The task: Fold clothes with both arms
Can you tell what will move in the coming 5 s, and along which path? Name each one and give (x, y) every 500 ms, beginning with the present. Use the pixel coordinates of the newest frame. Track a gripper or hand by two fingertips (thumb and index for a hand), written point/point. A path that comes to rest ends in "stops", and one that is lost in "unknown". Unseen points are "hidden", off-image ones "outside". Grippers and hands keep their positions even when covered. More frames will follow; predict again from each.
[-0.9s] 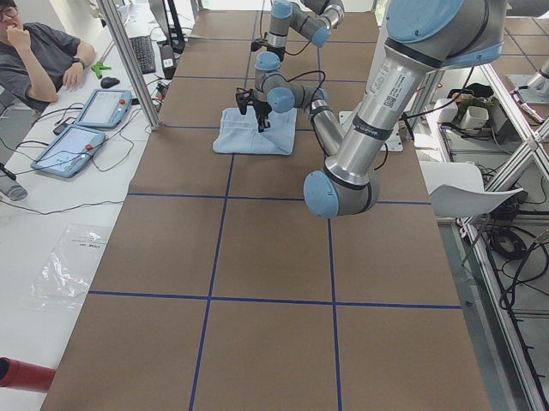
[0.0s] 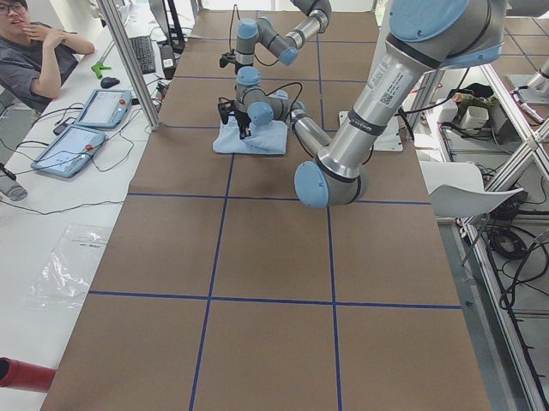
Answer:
hand on the left: (31, 25)/(21, 27) (32, 34)/(46, 40) (32, 34)/(49, 42) stops
robot's left gripper: (242, 138)/(242, 138) (234, 142)/(234, 142) (234, 146)/(231, 139) (224, 154)/(220, 137) (219, 181)/(223, 162) (221, 240)/(233, 218) (218, 288)/(228, 261) (212, 308)/(223, 279) (218, 308)/(233, 280) (240, 298)/(251, 270) (249, 314)/(256, 283)
robot's right gripper: (241, 100)/(241, 100) (238, 105)/(238, 105) (234, 106)/(237, 101) (224, 93)/(229, 84) (225, 61)/(226, 52) (241, 32)/(237, 23) (252, 25)/(249, 18) (258, 21)/(256, 13) (262, 17)/(260, 10) (266, 12)/(265, 6) (271, 6)/(272, 1)

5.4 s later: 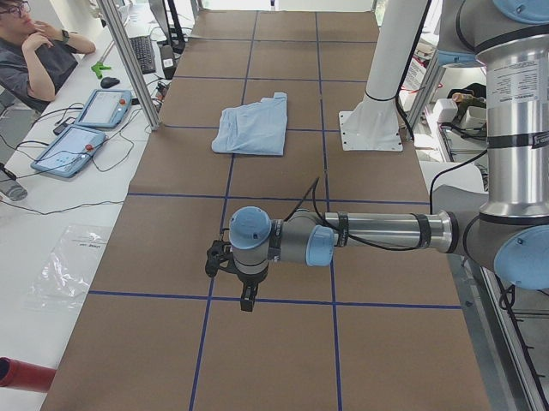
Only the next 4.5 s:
hand on the left: (35, 34)/(51, 44) (33, 34)/(45, 40) (30, 33)/(39, 36) (27, 33)/(35, 33) (25, 33)/(33, 33) (34, 38)/(42, 37) (56, 47)/(64, 48) (78, 57)/(86, 59) (95, 63)/(104, 66) (103, 63)/(112, 68)
hand on the right: (41, 23)/(32, 27) (50, 21)/(44, 20) (58, 20)/(57, 13) (64, 20)/(65, 11) (66, 22)/(67, 15) (63, 23)/(64, 19) (55, 24)/(53, 24) (47, 24)/(43, 29) (42, 25)/(36, 33) (42, 24)/(36, 33)

